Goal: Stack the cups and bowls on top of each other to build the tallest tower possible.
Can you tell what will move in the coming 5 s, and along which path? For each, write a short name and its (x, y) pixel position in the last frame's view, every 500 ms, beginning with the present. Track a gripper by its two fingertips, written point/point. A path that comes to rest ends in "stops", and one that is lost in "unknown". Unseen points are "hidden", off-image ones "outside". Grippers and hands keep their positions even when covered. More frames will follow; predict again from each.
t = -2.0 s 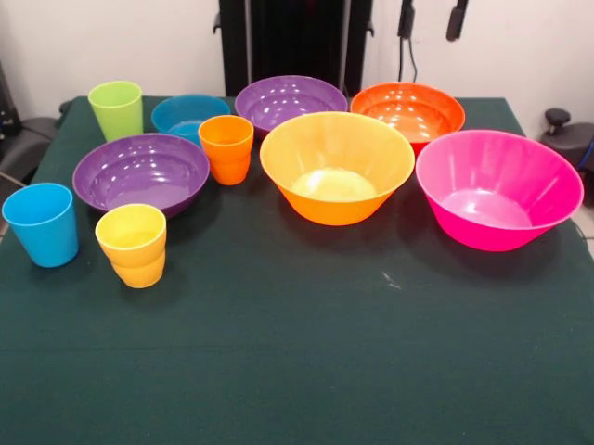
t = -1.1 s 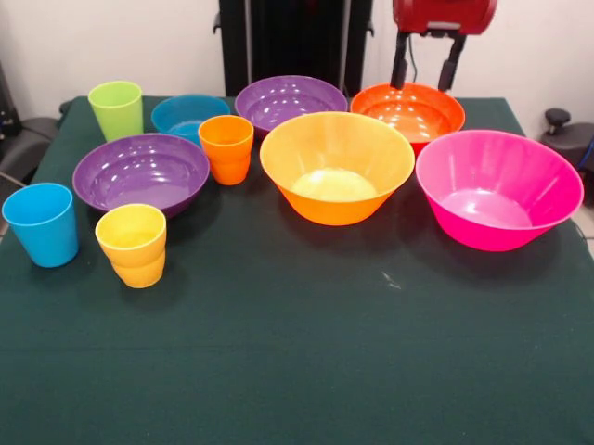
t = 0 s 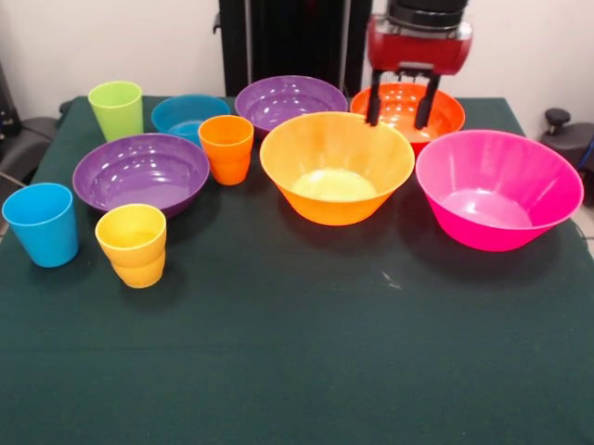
gripper: (422, 126)/(386, 123) (369, 155)/(332, 150) (374, 150)/(337, 144) (402, 133)/(365, 123) (387, 122)/(358, 107) (343, 129)/(320, 112) (341, 156)/(321, 137) (365, 168)/(345, 150) (389, 167)/(367, 149) (402, 173)/(379, 154) (393, 198)/(371, 179)

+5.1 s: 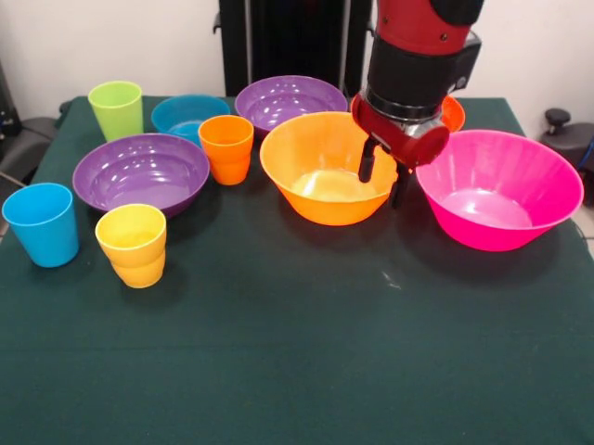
large orange bowl: (337, 168) (337, 168) (337, 168) (339, 168) (340, 168) (336, 171) (327, 176) (323, 178) (315, 183) (303, 197) (298, 212)
gripper: (388, 206)/(366, 186) (384, 214)/(364, 193) (379, 221)/(360, 200) (368, 233)/(349, 212) (361, 235)/(342, 214) (354, 225)/(349, 220) (352, 221)/(350, 219) (350, 219)/(348, 216) (335, 229)/(333, 226) (328, 248)/(325, 246) (331, 262)/(329, 260)

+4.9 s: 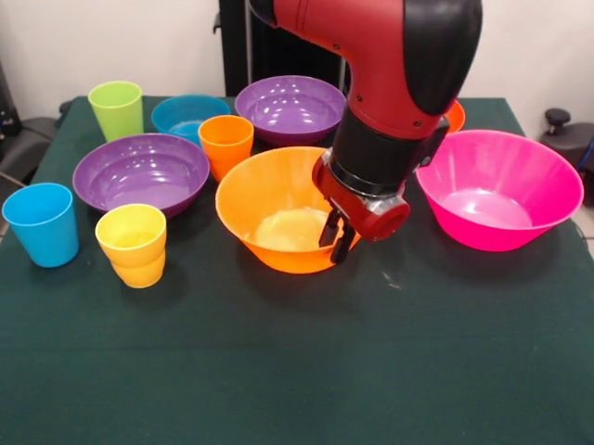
large orange bowl: (298, 209) (299, 227) (308, 244) (316, 255) (318, 256) stops
gripper: (330, 260)/(327, 257) (340, 275)/(339, 273) (353, 293)/(352, 292) (365, 311)/(364, 310) (368, 310)/(367, 309) (374, 303)/(360, 286) (377, 296)/(352, 268) (381, 259)/(358, 232) (381, 197)/(360, 173) (367, 175)/(350, 154) (355, 160)/(339, 139)

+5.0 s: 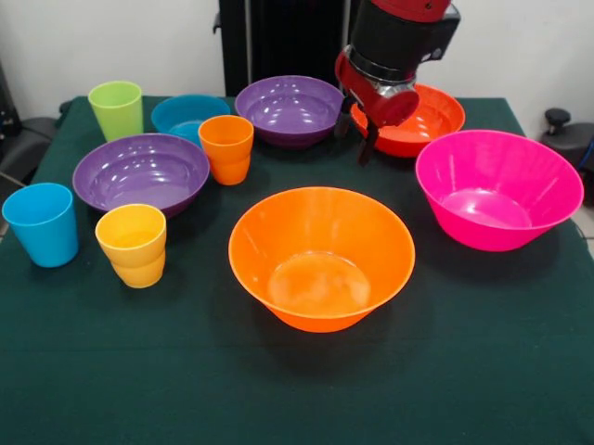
purple shallow bowl: (291, 111) (291, 111) (291, 111) (291, 111) (291, 111) (291, 111) (289, 109) (281, 103) (274, 94) (278, 99) (278, 99)
gripper: (357, 163)/(341, 142) (344, 135)/(329, 115) (302, 125)/(287, 105) (278, 125)/(262, 106) (286, 140)/(269, 122) (287, 145)/(270, 129) (278, 142)/(261, 127) (276, 145)/(258, 130) (276, 147)/(258, 133) (292, 125)/(273, 111) (299, 112)/(280, 98)

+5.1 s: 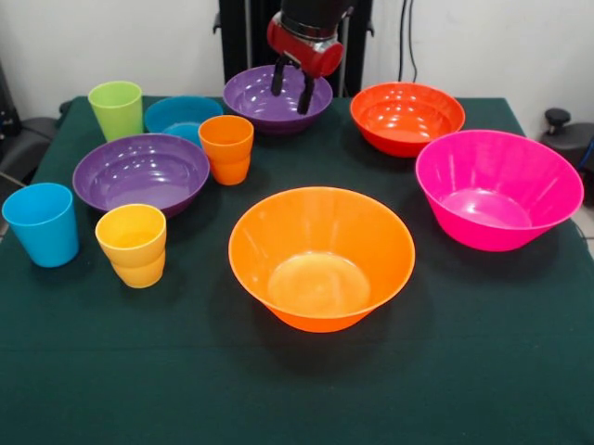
gripper: (299, 112)/(279, 98) (290, 128)/(270, 114) (286, 135)/(266, 121) (280, 128)/(261, 113) (269, 133)/(250, 118) (273, 151)/(253, 135) (276, 155)/(257, 139) (263, 151)/(244, 135) (251, 148)/(233, 133) (256, 162)/(237, 147) (254, 175)/(234, 162)

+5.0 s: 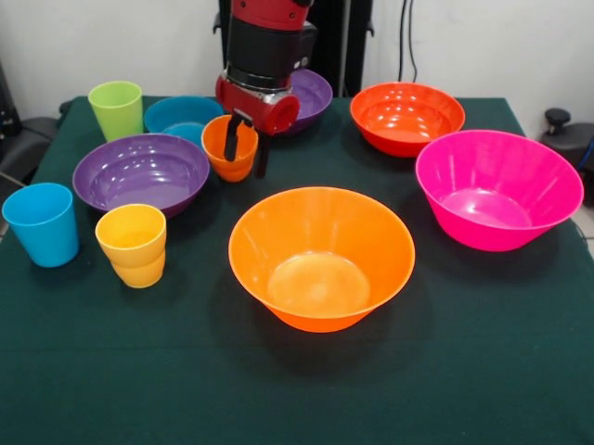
orange cup: (230, 147) (231, 144) (229, 135) (238, 130) (242, 126) (240, 125) (241, 130) (243, 139) (246, 143) stops
gripper: (254, 176)/(234, 163) (259, 167)/(239, 154) (268, 150)/(249, 137) (269, 143)/(251, 130) (269, 141)/(250, 128) (268, 139)/(249, 127) (265, 136)/(245, 124) (272, 137)/(252, 125) (280, 139)/(260, 127) stops

